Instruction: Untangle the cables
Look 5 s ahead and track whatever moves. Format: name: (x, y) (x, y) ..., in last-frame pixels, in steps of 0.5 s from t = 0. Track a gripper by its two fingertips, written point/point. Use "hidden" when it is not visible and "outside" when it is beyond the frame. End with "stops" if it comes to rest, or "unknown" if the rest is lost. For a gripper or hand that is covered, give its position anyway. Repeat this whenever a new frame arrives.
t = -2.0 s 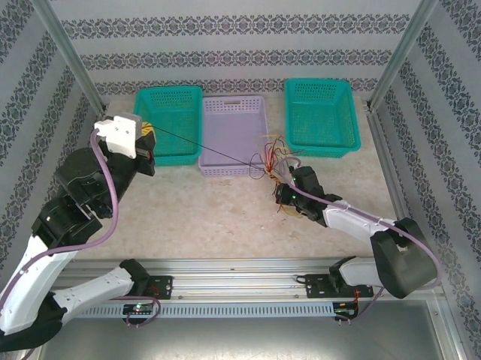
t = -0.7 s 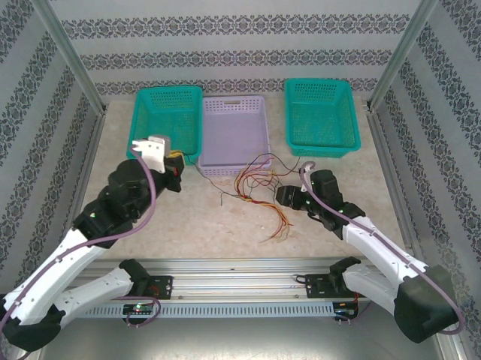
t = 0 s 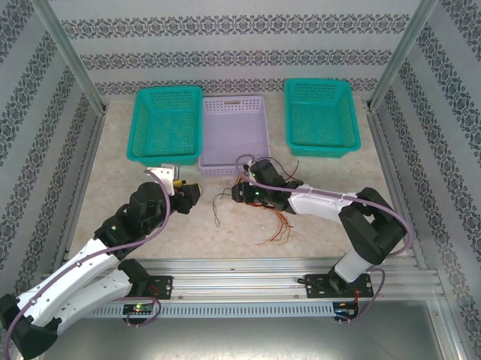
black cable: (271, 173) (266, 173) (242, 175) (239, 176) (243, 174) (263, 168) (273, 170) (268, 171) (261, 169) (256, 171) (256, 171)
black cable: (222, 205) (230, 218) (214, 222) (212, 221) (215, 219) (229, 215) stops
black cable: (256, 191) (251, 192) (230, 198) (229, 199) (231, 197) (248, 190) (252, 191) (247, 191) (245, 192) (240, 193) (240, 193)
yellow cable: (264, 205) (259, 207) (237, 209) (233, 211) (235, 209) (251, 203) (257, 207) (256, 208) (256, 205) (250, 207) (248, 205)
yellow cable: (268, 205) (263, 206) (238, 211) (234, 212) (236, 210) (253, 205) (257, 207) (255, 207) (254, 204) (249, 208) (248, 208)
red cable: (262, 200) (258, 201) (235, 200) (232, 203) (235, 201) (251, 194) (256, 195) (255, 198) (254, 198) (248, 201) (247, 201)
red cable: (259, 192) (255, 193) (235, 191) (234, 194) (237, 191) (253, 185) (258, 188) (255, 189) (251, 188) (245, 190) (244, 191)
robot's left gripper: (186, 182)/(197, 183) (186, 183)/(203, 185) (200, 186)/(215, 189) (214, 180)/(227, 181) (218, 179)/(229, 180) (212, 180)/(225, 180) (220, 167)/(232, 164) (224, 157)/(238, 152) (224, 159)/(234, 157) (241, 165)/(244, 160) (246, 168)/(247, 166)
robot's right gripper: (234, 192)/(244, 192) (236, 185)/(236, 185) (228, 174)/(228, 174) (224, 175)/(224, 175) (231, 169)/(231, 169) (257, 161)/(257, 161) (263, 162)/(263, 162) (259, 166)/(259, 166) (253, 165)/(253, 165) (246, 168)/(246, 168) (246, 169)/(246, 169)

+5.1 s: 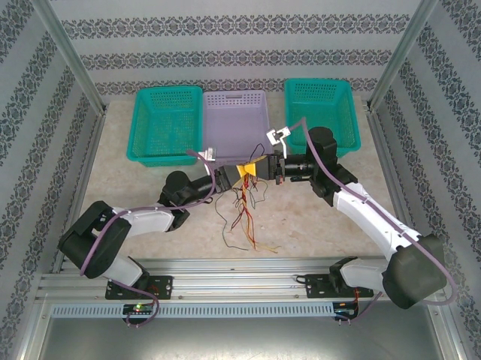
black cable: (256, 170) (259, 170) (275, 157) (320, 157) (310, 136) (252, 121) (234, 126) (225, 135) (225, 133) (224, 131) (228, 130)
black cable: (228, 214) (228, 214) (234, 211) (233, 217) (233, 214) (235, 212) (236, 211) (238, 209) (238, 208) stops
black cable: (240, 193) (243, 191) (250, 173) (202, 192) (192, 184) (196, 178) (198, 175) (200, 173) stops
yellow cable: (248, 205) (250, 204) (240, 157) (198, 171) (189, 166) (192, 160) (194, 155) (195, 151) (197, 150) stops
yellow cable: (248, 208) (250, 205) (259, 174) (204, 214) (198, 204) (202, 203) (205, 200) (207, 198) (208, 196) stops
red cable: (247, 200) (249, 198) (256, 176) (201, 212) (198, 213) (201, 210) (203, 207) (206, 203) (208, 201) (209, 199) (210, 198)
red cable: (244, 191) (247, 187) (244, 156) (202, 202) (195, 193) (199, 188) (202, 185) (204, 183) (206, 181) stops
robot's left gripper: (246, 172)/(247, 169) (250, 167)/(250, 167) (228, 164)/(228, 164) (202, 177)/(202, 177) (191, 174)/(191, 174) (193, 165)/(193, 165) (196, 164)/(196, 164) (198, 161)/(198, 161) (200, 160)/(200, 160) (202, 157)/(202, 157) (202, 155)/(202, 155)
robot's right gripper: (246, 168)/(246, 168) (245, 167)/(245, 167) (281, 152)/(281, 152) (324, 149)/(324, 149) (308, 133)/(308, 133) (248, 111)/(248, 111) (230, 123)/(230, 123) (220, 129)/(220, 129) (218, 146)/(222, 147) (225, 110)/(238, 109) (226, 160)/(239, 157)

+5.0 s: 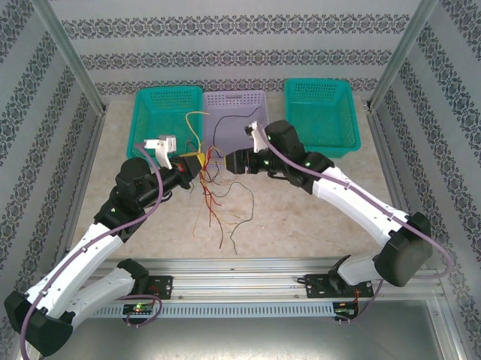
black cable: (203, 170) (206, 175) (204, 173) (202, 171) (198, 171) (193, 167) (204, 173) (210, 187) (205, 176) (213, 174) (212, 175)
yellow cable: (199, 148) (201, 153) (198, 151) (195, 148) (196, 150) (193, 148) (196, 148) (197, 145) (199, 144) (207, 141) (207, 143)
yellow cable: (210, 193) (213, 198) (213, 196) (213, 193) (211, 194) (204, 191) (215, 194) (214, 191) (213, 194) (220, 193) (221, 193)
red cable: (210, 198) (216, 204) (215, 201) (214, 196) (216, 198) (204, 197) (216, 199) (204, 202) (212, 198) (220, 195) (220, 197)
red cable: (209, 179) (212, 184) (211, 182) (210, 179) (209, 181) (202, 178) (213, 178) (217, 178) (210, 171) (218, 169) (217, 171)
robot's right gripper: (225, 160)/(239, 158) (209, 162)/(218, 158) (205, 161)/(212, 159) (205, 162)/(212, 159) (203, 165)/(210, 162) (199, 163)/(204, 161) (208, 160)/(208, 160) (279, 148)/(279, 148) (255, 161)/(261, 161) (220, 165)/(227, 163) (219, 160)/(224, 158)

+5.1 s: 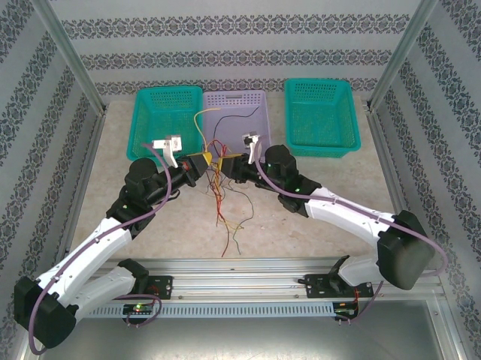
black cable: (240, 211) (247, 211) (253, 211) (257, 210) stops
black cable: (212, 175) (214, 171) (216, 167) (211, 157) (195, 145) (166, 142) (187, 166) (217, 169) (218, 169) (219, 169) (224, 165)
yellow cable: (207, 143) (199, 145) (192, 147) (180, 137) (167, 126) (156, 131) (180, 132) (212, 148) (213, 145) (217, 146) (234, 141)
yellow cable: (221, 193) (254, 188) (288, 182) (314, 180) (322, 184) (317, 192) (292, 185) stops
red cable: (220, 198) (244, 194) (268, 189) (286, 188) (294, 193) (297, 204) stops
red cable: (217, 172) (250, 175) (283, 178) (305, 181) (311, 185) (307, 188) (286, 184) stops
robot's left gripper: (210, 155)/(210, 155) (206, 159)/(206, 159) (191, 150)/(191, 150) (168, 132)/(168, 132) (133, 114)/(133, 114) (141, 106)/(141, 106) (167, 113)/(167, 113) (196, 124)/(196, 124) (201, 124)/(201, 124) (202, 126)/(202, 126) (194, 138)/(209, 141)
robot's right gripper: (219, 161)/(223, 159) (254, 149)/(254, 149) (313, 154)/(313, 154) (334, 171)/(334, 171) (339, 177)/(339, 177) (330, 173)/(330, 173) (287, 150)/(299, 153) (241, 158)/(253, 152) (218, 170)/(229, 163) (226, 161)/(226, 161) (246, 145)/(246, 145)

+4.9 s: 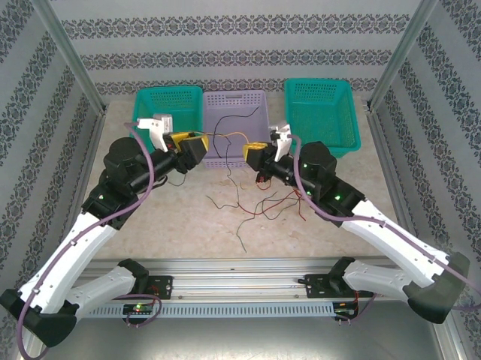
black cable: (219, 165) (244, 165) (237, 163) (236, 162) (235, 160) (235, 161) (237, 163) (243, 171) (243, 179) (241, 175) (232, 152)
yellow cable: (229, 140) (254, 146) (241, 146) (241, 145) (238, 145) (237, 145) (245, 145) (248, 152) (245, 160) (250, 151) (272, 129)
robot's left gripper: (194, 135)/(206, 138) (194, 157)/(214, 162) (216, 174)/(231, 178) (229, 178)/(240, 185) (237, 182)/(249, 192) (242, 178)/(250, 184) (243, 178)/(245, 180) (230, 173)/(240, 181) (225, 163)/(238, 173) (227, 164)/(227, 164) (203, 161)/(203, 161)
robot's right gripper: (244, 148)/(244, 148) (252, 122)/(252, 122) (241, 121)/(241, 121) (240, 114)/(240, 114) (235, 114)/(235, 114) (233, 117)/(233, 117) (255, 112)/(255, 112) (252, 120)/(252, 120) (241, 140)/(241, 140) (258, 125)/(258, 125) (343, 101)/(343, 101)

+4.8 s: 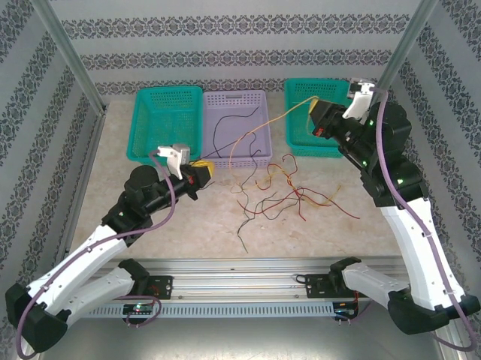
black cable: (240, 164) (221, 133) (213, 121) (208, 111) (204, 109) (199, 126) (204, 134) (205, 136) (206, 135) (223, 131) (239, 120)
yellow cable: (262, 133) (289, 122) (307, 119) (314, 120) (314, 123) (313, 133) (291, 156) (274, 177) (267, 182) (305, 159) (336, 142)
robot's left gripper: (212, 164)/(212, 164) (174, 140)/(174, 140) (118, 120)/(118, 120) (100, 84)/(100, 85) (109, 50)/(110, 50) (138, 68)/(138, 68) (172, 75)/(173, 75) (165, 70)/(165, 71) (163, 69)/(163, 69) (151, 66)/(151, 66) (149, 44)/(150, 45)
robot's right gripper: (313, 102)/(313, 102) (359, 103)/(359, 103) (366, 109)/(366, 109) (364, 115)/(364, 115) (375, 108)/(375, 108) (339, 118)/(342, 120) (283, 134)/(293, 137) (256, 183)/(267, 180) (261, 195)/(271, 192) (305, 170)/(305, 170) (352, 153)/(352, 153)

